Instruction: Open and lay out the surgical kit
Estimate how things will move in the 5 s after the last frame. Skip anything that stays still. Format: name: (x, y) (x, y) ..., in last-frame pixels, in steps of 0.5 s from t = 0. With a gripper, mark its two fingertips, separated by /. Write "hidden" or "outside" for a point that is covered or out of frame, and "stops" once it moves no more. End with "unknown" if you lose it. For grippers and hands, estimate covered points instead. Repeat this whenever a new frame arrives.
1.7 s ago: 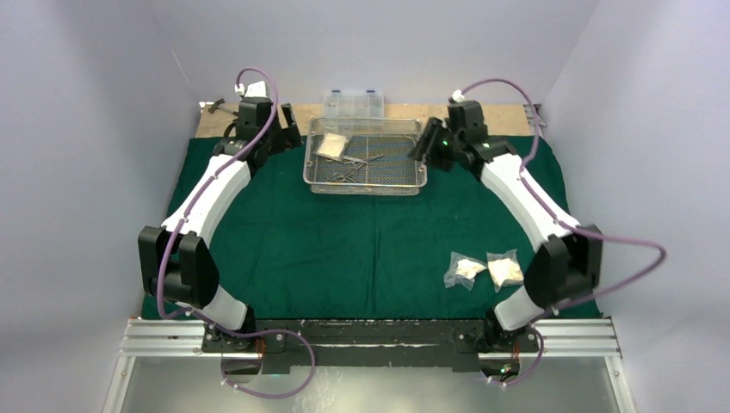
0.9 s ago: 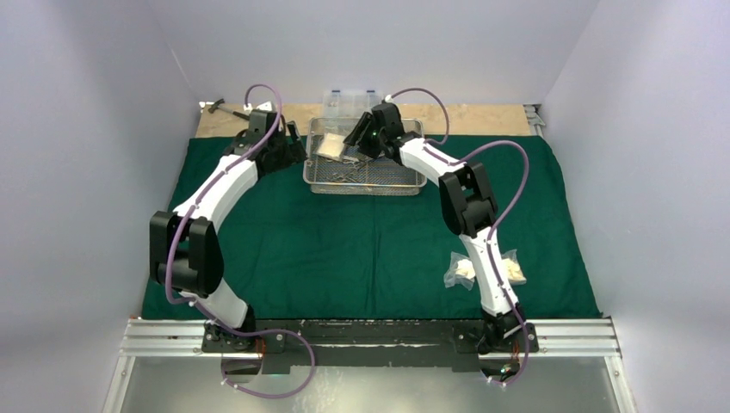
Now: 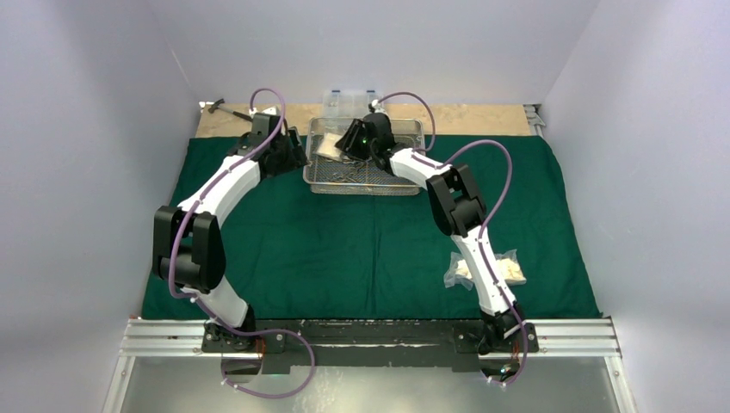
flat white gauze packet: (332, 145) (330, 144) (334, 124) (368, 151) (405, 228) (428, 269) (438, 274) stops
robot's left gripper: (285, 169)/(306, 161) (284, 171)/(305, 164) (282, 170)/(304, 164) (279, 164)/(301, 158) (282, 162)/(304, 155) (284, 163)/(305, 155) (282, 162)/(303, 154) (278, 160)/(300, 152) (284, 141)/(307, 135) (294, 138)/(316, 134) (297, 140)/(318, 136)
robot's right gripper: (336, 146)/(345, 150) (337, 151)/(338, 151) (338, 135)/(338, 135) (369, 138)/(369, 138) (413, 212)/(413, 212) (436, 267)/(436, 267) (457, 279)/(457, 279) (437, 233)/(454, 237) (394, 170)/(410, 173) (354, 145)/(367, 142) (343, 153)/(352, 144)

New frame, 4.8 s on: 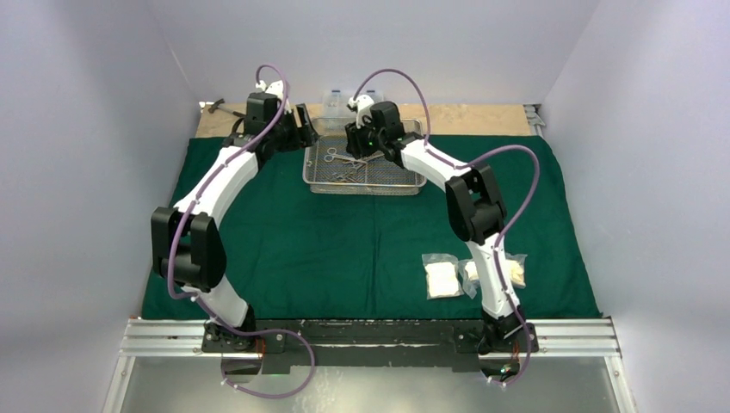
steel surgical scissors: (343, 157) (343, 157) (343, 157) (344, 154) (344, 152) (341, 137) (333, 135) (331, 139) (331, 138) (331, 124) (328, 110)
robot's left gripper: (296, 141)/(318, 136) (298, 142)/(319, 138) (299, 142)/(320, 138) (298, 143)/(319, 138) (298, 143)/(319, 138) (302, 138)/(322, 132) (308, 128)/(327, 117) (318, 137)/(324, 128) (325, 135)/(326, 135) (321, 114)/(321, 113) (312, 111)/(312, 110)
robot's right gripper: (347, 150)/(357, 144) (343, 157)/(351, 148) (347, 157)/(350, 153) (346, 158)/(348, 156) (347, 154)/(348, 153) (342, 131)/(343, 130) (337, 139)/(337, 139) (335, 144)/(335, 143) (327, 141)/(337, 134) (350, 88)/(369, 89) (332, 107)/(350, 110)

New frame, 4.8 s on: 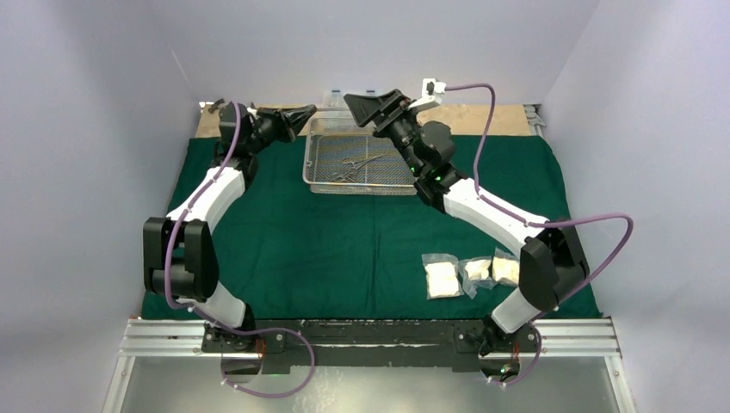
steel surgical scissors: (327, 110) (328, 112) (326, 113) (325, 113) (330, 123) (367, 185) (396, 249) (398, 269) (398, 274) stops
robot's left gripper: (314, 108)/(313, 107) (314, 110)/(313, 109) (312, 114)/(312, 113) (311, 114)/(310, 113) (318, 129)/(312, 101) (298, 173)/(312, 151) (267, 186)/(289, 173) (264, 192)/(286, 180) (262, 193)/(285, 180) (258, 192)/(281, 180) (265, 177)/(288, 168)
robot's right gripper: (346, 96)/(363, 102) (318, 121)/(335, 123) (316, 111)/(326, 110) (313, 110)/(314, 110) (323, 111)/(324, 111) (372, 165)/(373, 166) (397, 252)/(398, 252) (399, 267)/(399, 267) (394, 275)/(400, 274) (380, 255)/(391, 254) (353, 175)/(364, 175)

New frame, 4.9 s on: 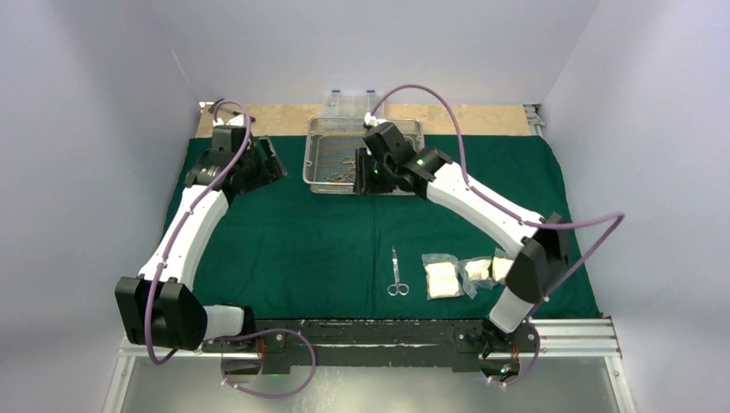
robot's left gripper: (261, 181)/(285, 171) (288, 154)/(309, 149) (295, 154)/(314, 149) (286, 155)/(307, 149) (285, 157)/(306, 151) (284, 157)/(305, 151) (284, 159)/(306, 154) (302, 158)/(321, 154) (318, 160)/(336, 155) stops
robot's right gripper: (356, 188)/(368, 188) (361, 161)/(371, 163) (362, 156)/(375, 158) (371, 155)/(378, 156) (374, 157)/(374, 157) (370, 160)/(377, 161) (371, 163)/(372, 163) (372, 152)/(372, 152) (370, 154)/(376, 155) (369, 161)/(377, 161) (374, 162)/(375, 162)

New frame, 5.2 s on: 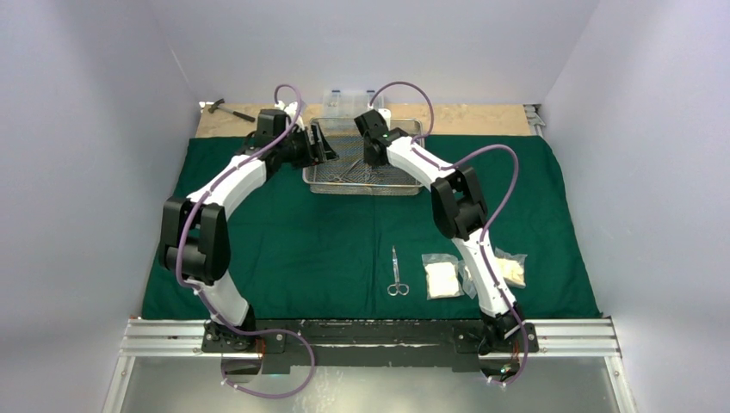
long steel forceps: (371, 169) (377, 152) (376, 159) (369, 159) (369, 160) (368, 160) (372, 157) (376, 187) (380, 253) (373, 269) (371, 269)
robot's left gripper: (321, 161)/(338, 156) (343, 164)/(358, 160) (356, 168)/(369, 162) (364, 165)/(366, 164) (366, 165)/(366, 165) (366, 164)/(366, 164) (357, 166)/(368, 161) (321, 159)/(342, 156) (302, 185)/(325, 181) (299, 191)/(322, 187) (298, 193)/(320, 190)
robot's right gripper: (374, 161)/(375, 161) (376, 143)/(377, 143) (372, 151)/(373, 151) (366, 149)/(366, 149) (364, 148)/(371, 151) (364, 149)/(370, 151) (367, 146)/(368, 146) (374, 185)/(374, 185) (380, 248)/(380, 248) (371, 267)/(371, 267) (371, 266)/(371, 266)

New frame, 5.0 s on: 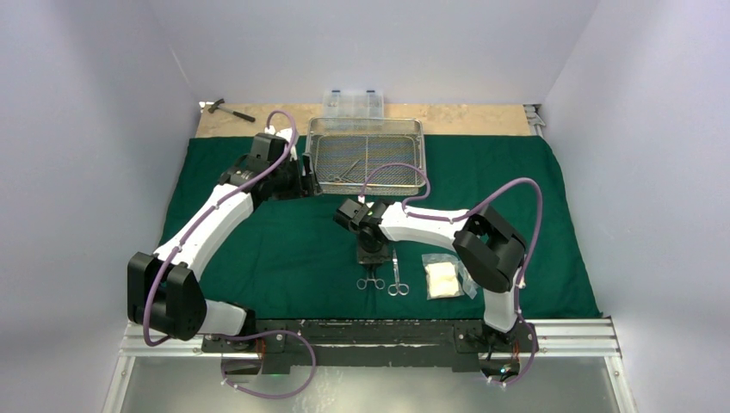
small steel forceps: (344, 172) (344, 172) (344, 172) (344, 172) (344, 172) (344, 172) (344, 171) (342, 164) (339, 178) (335, 213) (331, 248)
robot's left gripper: (298, 193)/(321, 190) (297, 192)/(320, 190) (293, 191)/(316, 188) (307, 160)/(330, 157) (340, 157)/(354, 157) (339, 164)/(348, 167) (343, 166)/(346, 167) (344, 157)/(346, 158) (341, 146)/(343, 146) (333, 188)/(336, 187) (329, 240)/(331, 240)
robot's right gripper: (371, 266)/(371, 266) (365, 266)/(373, 266) (356, 250)/(372, 250) (357, 154)/(386, 156) (381, 161)/(391, 161) (395, 151)/(403, 153) (393, 150)/(399, 151) (392, 152)/(398, 153) (398, 150)/(403, 152) (403, 165)/(408, 167) (413, 186)/(418, 188)

